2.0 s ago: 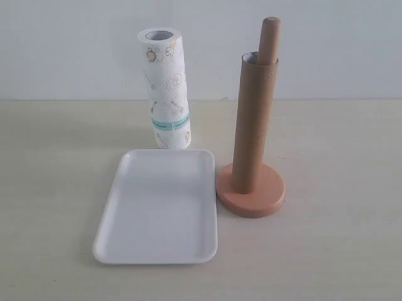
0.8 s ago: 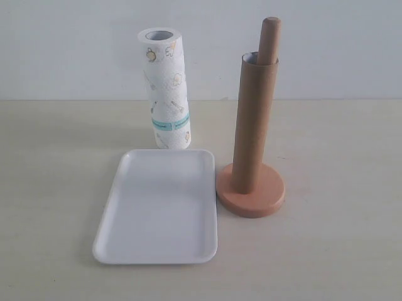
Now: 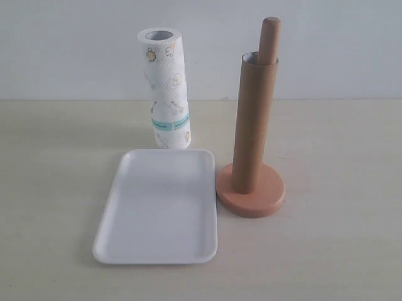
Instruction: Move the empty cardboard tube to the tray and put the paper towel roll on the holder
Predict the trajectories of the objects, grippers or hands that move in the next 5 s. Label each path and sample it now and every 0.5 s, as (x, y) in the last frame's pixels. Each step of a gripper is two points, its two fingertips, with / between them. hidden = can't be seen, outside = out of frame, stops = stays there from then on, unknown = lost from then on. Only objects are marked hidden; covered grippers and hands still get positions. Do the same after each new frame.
brown cardboard tube: (252, 123) (252, 123) (252, 123) (252, 123) (252, 123) (252, 123) (252, 123) (252, 123) (252, 123) (249, 122) (250, 109)
robot's right gripper: outside (384, 166)/(384, 166) (310, 164)/(310, 164) (325, 150)/(325, 150) (317, 150)/(317, 150) (367, 151)/(367, 151) (338, 161)/(338, 161) (285, 141)/(292, 140) (228, 156)/(270, 145) (231, 121)/(263, 117) (233, 108)/(266, 100)

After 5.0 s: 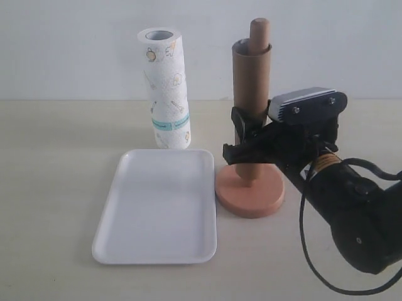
brown cardboard tube: (250, 109) hidden hidden hidden (99, 94) (119, 113) (147, 145) (147, 181) (157, 192) (163, 191) (164, 190)
robot's right gripper: (233, 108)/(266, 100) (266, 4)/(308, 2) outside outside outside (104, 87)/(150, 87) (119, 131)/(159, 134) (124, 167)/(159, 168) (142, 173)/(172, 176) (148, 164)/(176, 174) (151, 167)/(178, 177)

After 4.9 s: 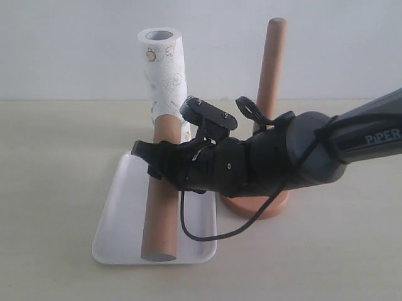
brown cardboard tube: (163, 189) (167, 195) (168, 201) (153, 204) (143, 206) (141, 206) (147, 206) (158, 205) (154, 205) (149, 206) (153, 205)
robot's right gripper: (149, 162)/(177, 173) (155, 173)/(182, 183) (155, 171)/(183, 183) (152, 166)/(181, 177) (129, 112)/(166, 124) (126, 84)/(164, 93) (192, 100)/(192, 100) (249, 222)/(249, 222) (380, 229)/(380, 229) outside outside

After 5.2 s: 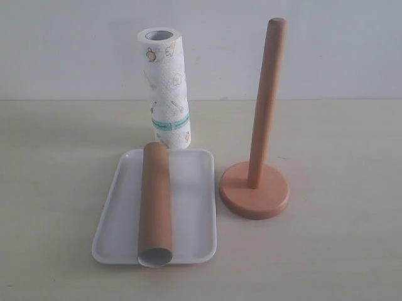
robot's left gripper: outside outside outside outside outside (20, 60)/(23, 60) (64, 81)/(90, 88) (85, 77)/(124, 91) (114, 76)/(151, 88) (143, 70)/(179, 88) (140, 55)/(178, 70)

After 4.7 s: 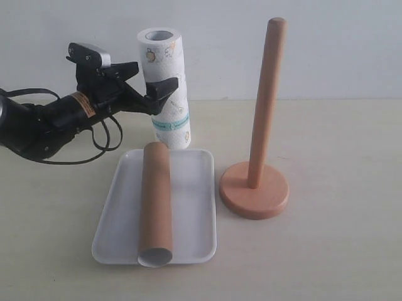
printed white paper towel roll: (166, 88) (166, 88) (165, 87) (167, 48) (170, 8) (162, 0) (211, 0) (266, 0) (272, 53) (266, 119) (274, 126)
wooden paper towel holder: (259, 133) (259, 133) (259, 133) (259, 133) (259, 133) (259, 133) (259, 133) (259, 133) (259, 131) (259, 129) (268, 133)
robot's left gripper: (140, 65)/(177, 80) (144, 63)/(181, 77) (152, 65)/(180, 75) (155, 40)/(183, 51) outside outside outside outside outside/(308, 10) (258, 89)/(288, 108) (263, 74)/(302, 97)

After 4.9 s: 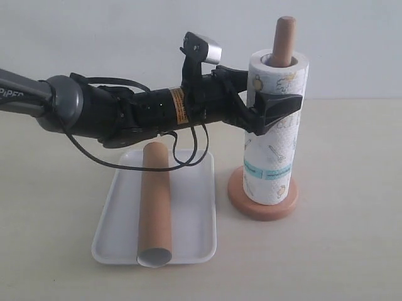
robot's left gripper: (263, 78)/(301, 101) (254, 50)/(296, 76) outside/(293, 16) (283, 58)/(284, 59) (133, 203)/(135, 206) (36, 264)/(37, 268) outside outside outside outside outside

